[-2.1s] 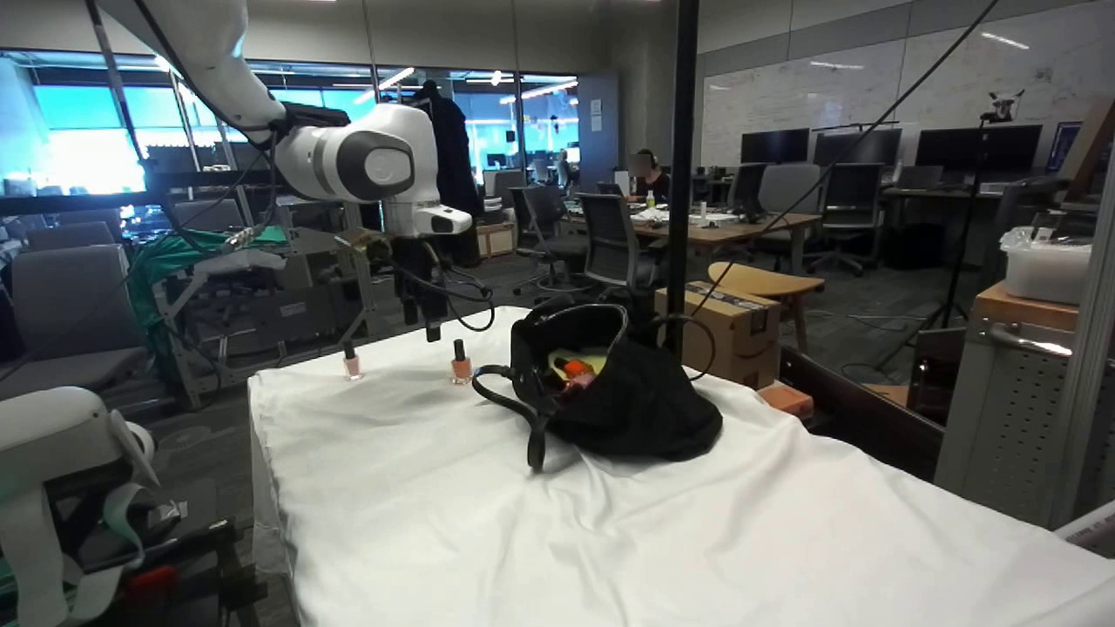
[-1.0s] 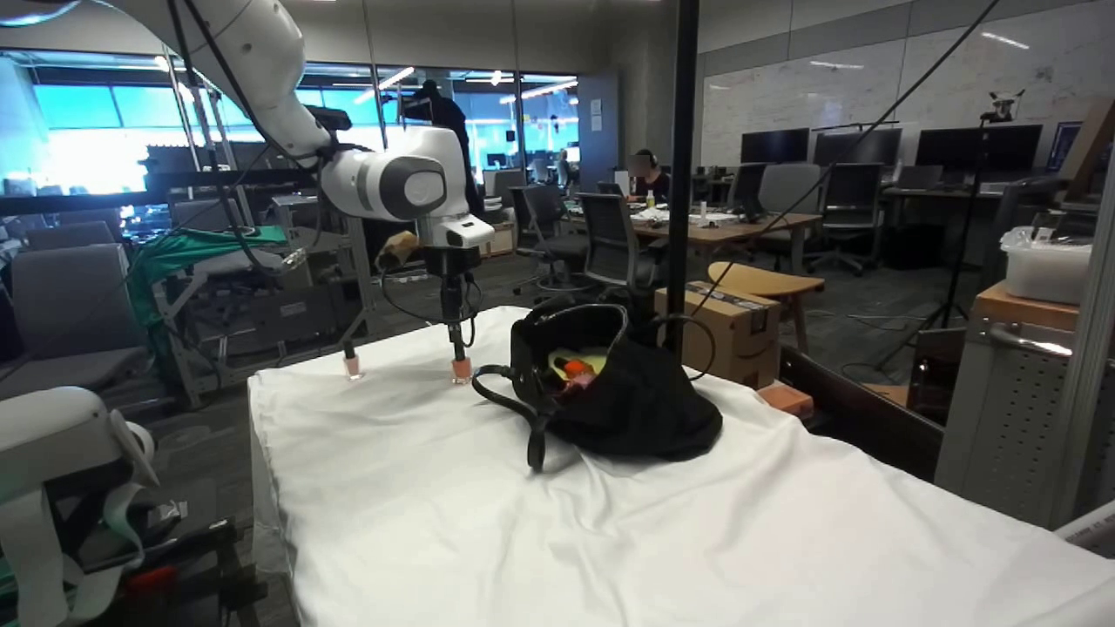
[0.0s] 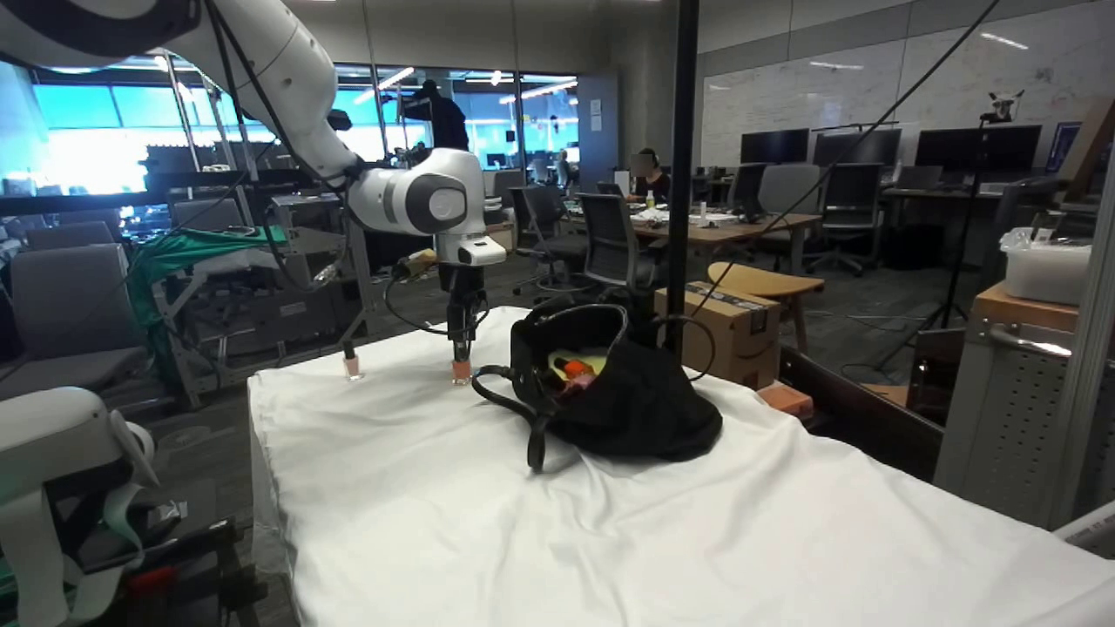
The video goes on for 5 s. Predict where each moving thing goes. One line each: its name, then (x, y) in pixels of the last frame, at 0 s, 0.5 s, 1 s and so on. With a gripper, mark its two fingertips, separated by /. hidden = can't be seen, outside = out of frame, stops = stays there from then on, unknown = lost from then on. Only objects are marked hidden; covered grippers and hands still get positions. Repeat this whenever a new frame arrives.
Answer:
gripper: (463, 358)/(471, 340) (461, 368)/(469, 350) (464, 382)/(473, 362) (463, 389)/(472, 368) (464, 385)/(472, 365) (461, 376)/(468, 357) (454, 376)/(461, 357) (452, 379)/(459, 360) (451, 382)/(459, 363) (452, 382)/(459, 364) (455, 383)/(459, 374)

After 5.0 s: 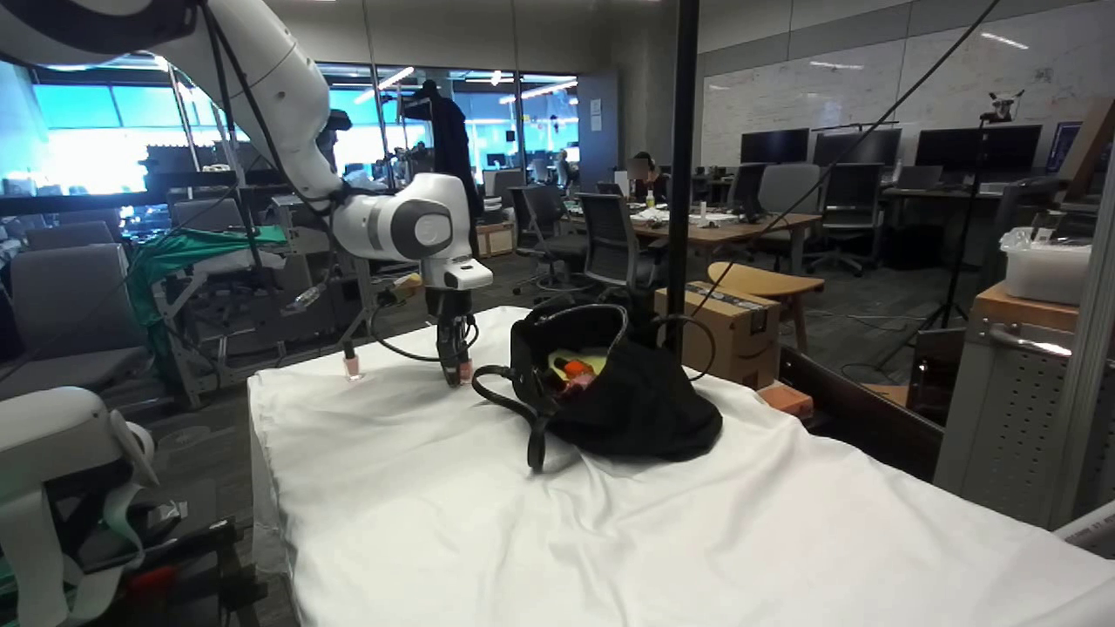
coral nail polish bottle: (463, 362) (465, 362) (476, 345) (502, 326) (535, 319) (565, 316) (582, 321) (592, 331) (597, 348) (599, 356) (599, 357)
gripper: (455, 383)/(459, 374) (457, 384)/(460, 375) (468, 367)/(470, 359) (494, 349)/(496, 340) (528, 345)/(530, 335) (559, 339)/(559, 329) (577, 346)/(575, 337) (586, 351)/(583, 343) (588, 350)/(582, 335) (585, 349)/(578, 330) (551, 362)/(546, 342)

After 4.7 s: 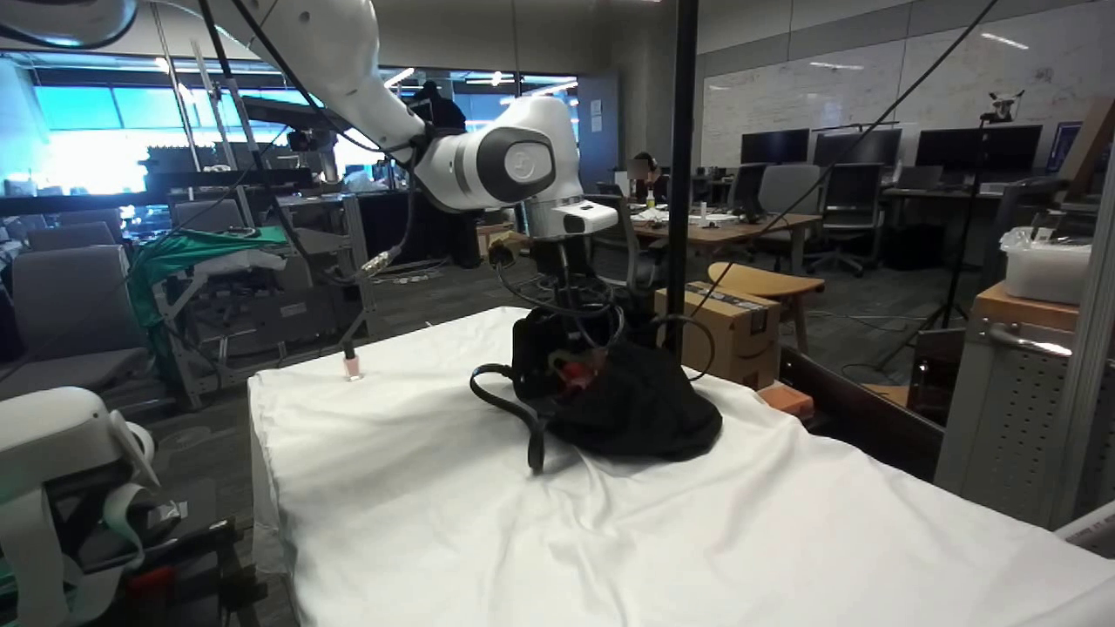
gripper: (580, 352)/(572, 333) (528, 365)/(527, 345) (423, 373)/(431, 356) (362, 370)/(373, 354) (364, 355)/(369, 341) (379, 342)/(379, 329) (392, 339)/(387, 327) (383, 347)/(376, 333) (375, 354)/(366, 338) (371, 367)/(361, 350) (370, 375)/(356, 357)

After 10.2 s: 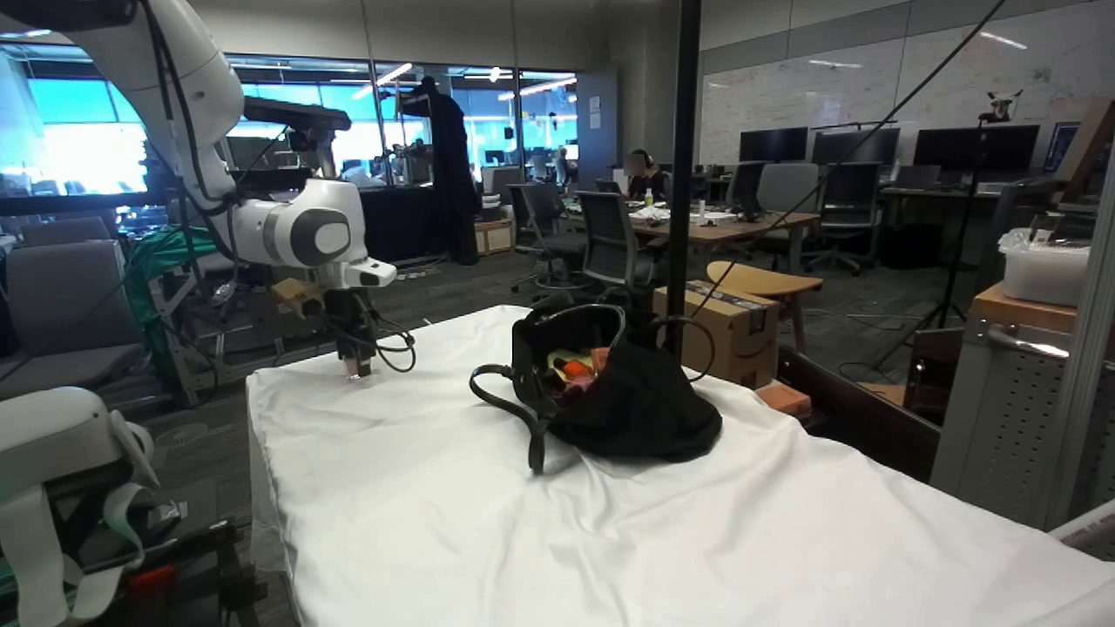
pale pink nail polish bottle: (350, 361) (350, 361) (350, 361) (355, 359) (379, 354) (402, 349) (431, 340) (477, 322) (523, 317) (558, 326) (581, 341)
gripper: (365, 373)/(346, 357) (366, 374)/(346, 358) (364, 375)/(346, 360) (360, 375)/(351, 368) (362, 376)/(354, 369) (399, 373)/(392, 365) (442, 355)/(434, 347) (490, 337)/(481, 330) (538, 326)/(529, 319) (580, 340)/(570, 333) (607, 349)/(593, 338)

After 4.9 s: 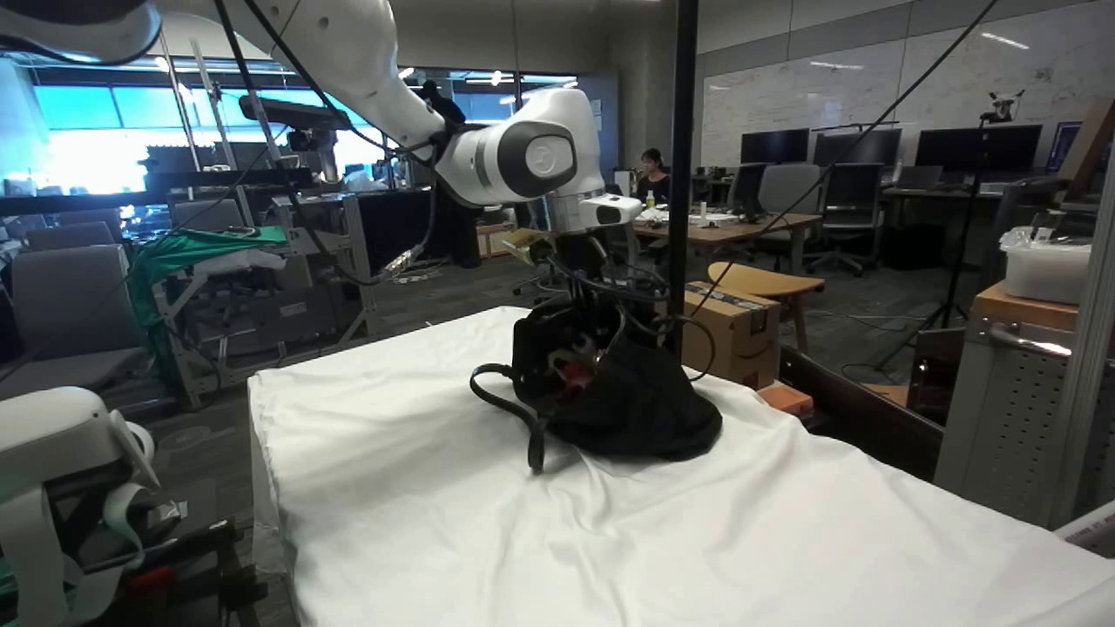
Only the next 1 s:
pale pink nail polish bottle: (582, 340) (574, 353) (566, 366)
gripper: (605, 348)/(593, 339) (603, 350)/(577, 335) (515, 346)/(485, 329)

